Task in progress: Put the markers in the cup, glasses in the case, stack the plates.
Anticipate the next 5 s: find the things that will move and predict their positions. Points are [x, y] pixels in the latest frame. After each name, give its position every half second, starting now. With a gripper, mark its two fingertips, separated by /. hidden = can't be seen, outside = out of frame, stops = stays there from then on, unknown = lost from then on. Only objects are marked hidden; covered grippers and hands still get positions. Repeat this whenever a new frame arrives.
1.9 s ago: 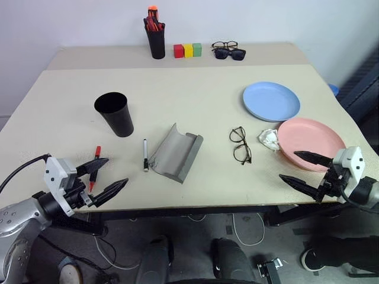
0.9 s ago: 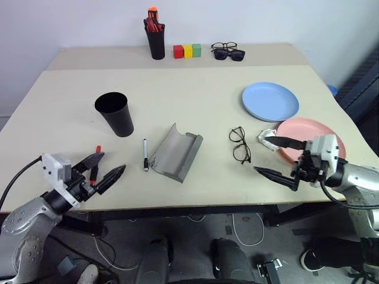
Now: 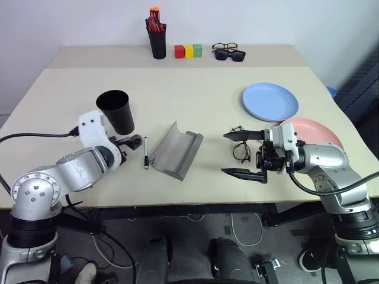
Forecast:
white marker with black cap: [146, 154] [148, 153] [147, 151] [143, 150] [138, 148] [134, 118] [112, 81] [107, 73] [111, 76] [121, 89] hidden
left gripper: [120, 140]/[141, 138] [134, 143]/[146, 141] [139, 145]/[148, 144] [137, 148]/[143, 148] [134, 151]/[139, 152] [129, 124]/[135, 126] [109, 90]/[115, 91] [104, 83]/[110, 83] [108, 85]/[114, 85] [90, 94]/[113, 93] [60, 120]/[88, 117]
right gripper: [223, 135]/[220, 169] [225, 135]/[222, 169] [227, 135]/[223, 168] [230, 134]/[225, 167] [233, 134]/[226, 167] [229, 128]/[222, 161] [228, 114]/[219, 147] [230, 100]/[218, 132] [232, 94]/[219, 125] [232, 95]/[219, 124] [232, 98]/[219, 126]

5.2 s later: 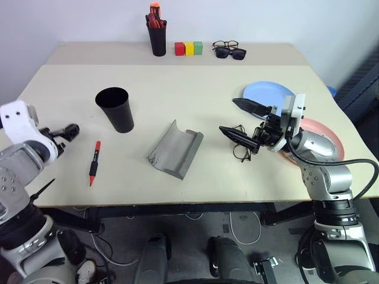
red and black marker: [95, 163] [95, 163] [95, 163] [111, 164] [128, 165] [126, 146] [121, 102] [113, 66] [116, 75] [120, 84] [120, 87]
left gripper: [49, 130]/[78, 127] [81, 162]/[102, 165] [92, 157]/[108, 159] [109, 161]/[117, 161] [126, 160]/[132, 162] [124, 143]/[130, 144] [119, 103]/[125, 104] [111, 72]/[117, 73] [110, 76]/[119, 76] [110, 80]/[121, 79] [108, 76]/[120, 80]
right gripper: [232, 99]/[219, 127] [227, 127]/[220, 156] [216, 150]/[219, 185] [217, 150]/[219, 185] [217, 146]/[217, 180] [218, 143]/[217, 175] [220, 138]/[217, 170] [221, 133]/[217, 165] [223, 132]/[218, 163] stops

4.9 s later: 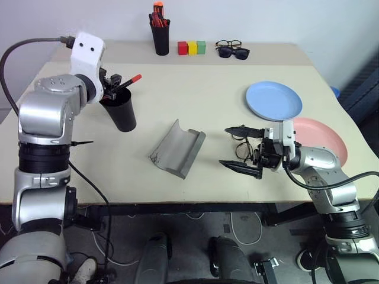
red and black marker: [121, 87] [119, 88] [119, 90] [119, 104] [120, 114] stops
gray glasses case: [177, 152] [177, 152] [177, 152] [177, 152] [177, 152] [177, 152] [177, 152] [179, 149] [181, 146] [179, 138] [197, 139]
left gripper: [107, 74]/[120, 78] [111, 84]/[119, 89] [109, 93]/[117, 98] [117, 87]/[124, 91] [127, 69]/[137, 73] [176, 134]/[183, 141] [185, 151]/[188, 155] [187, 153]/[190, 156] [188, 156]/[191, 159] [181, 149]/[184, 153] [182, 151]/[184, 156]
right gripper: [224, 130]/[219, 160] [224, 129]/[218, 160] [224, 128]/[217, 159] [224, 130]/[218, 160] [224, 130]/[218, 161] [251, 153]/[243, 182] [272, 156]/[260, 186] [272, 155]/[259, 184] [272, 153]/[257, 181] [271, 150]/[256, 178] [265, 146]/[250, 174]

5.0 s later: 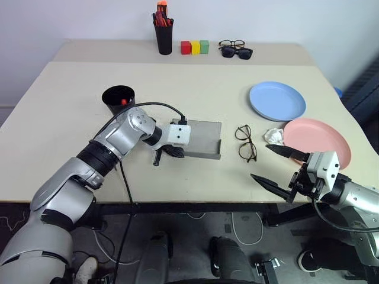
gray glasses case: [197, 139] [201, 137] [208, 137] [207, 135] [204, 135] [203, 135] stops
round thin-framed glasses: [242, 144] [242, 144] [242, 144] [242, 144] [242, 144] [240, 141] [240, 141] [239, 140] [238, 138] [226, 127] [206, 115]
left gripper: [182, 151]/[184, 156] [187, 149]/[189, 153] [197, 149]/[200, 156] [194, 133]/[198, 144] [176, 141]/[179, 160] [172, 146]/[177, 166] [171, 147]/[178, 167] [169, 147]/[177, 168] [167, 149]/[176, 170] [163, 148]/[173, 168] [157, 148]/[167, 168]
right gripper: [265, 146]/[250, 174] [267, 145]/[251, 170] [270, 143]/[253, 167] [266, 137]/[249, 154] [256, 139]/[242, 144] [239, 139]/[233, 141] [236, 136]/[232, 138] [236, 138]/[233, 140] [236, 137]/[234, 139] [225, 128]/[223, 130] [207, 117]/[205, 121]

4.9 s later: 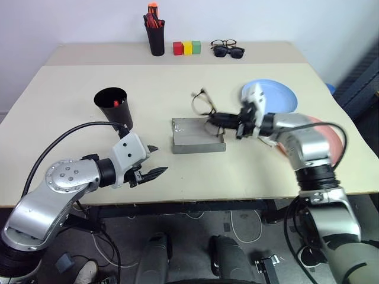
gray glasses case: [200, 135] [200, 135] [200, 135] [201, 135] [203, 135] [208, 141] [207, 142] [208, 144] [210, 149] stops
round thin-framed glasses: [209, 113] [194, 121] [199, 137] [201, 137] [203, 137] [208, 143] [207, 144] hidden hidden hidden hidden
left gripper: [159, 148]/[168, 167] [150, 151]/[160, 169] [151, 133]/[165, 150] [166, 124]/[174, 136] [180, 116]/[183, 121] [197, 122]/[200, 127] [206, 118]/[208, 121] [203, 120]/[206, 124] [205, 138]/[208, 142] [215, 138]/[218, 142] [219, 134]/[223, 153]
right gripper: [210, 116]/[208, 120] [195, 122]/[193, 127] [207, 117]/[202, 141] [246, 130]/[235, 153] [286, 144]/[269, 166] [296, 147]/[277, 168] [296, 148]/[276, 167] [293, 148]/[274, 167] [292, 148]/[273, 167] [296, 146]/[276, 162] [296, 145]/[277, 158]

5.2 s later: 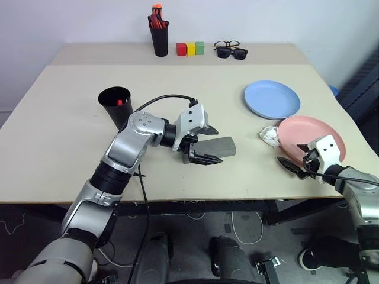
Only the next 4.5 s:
pink plate: [312, 143] [312, 131] [304, 116] [278, 98] [269, 99] [267, 97] [266, 95] stops
crumpled white tissue: [269, 138] [267, 135] [265, 135] [266, 135] [266, 135] [266, 135] [266, 135] [268, 128] [271, 115] [274, 102]
left gripper: [219, 133]/[223, 160] [216, 129]/[222, 156] [210, 125]/[219, 151] [197, 124]/[210, 148] [191, 127]/[206, 149] [190, 126]/[205, 148] [189, 126]/[204, 147] [188, 126]/[203, 148] [191, 127]/[205, 150] [194, 128]/[207, 152]
right gripper: [296, 144]/[277, 157] [292, 133]/[283, 139] [286, 114]/[282, 118] [262, 96]/[257, 100] [265, 90]/[249, 95] [271, 97]/[255, 104] [278, 104]/[261, 114] [278, 105]/[265, 114] [279, 104]/[270, 111] [279, 103]/[274, 107]

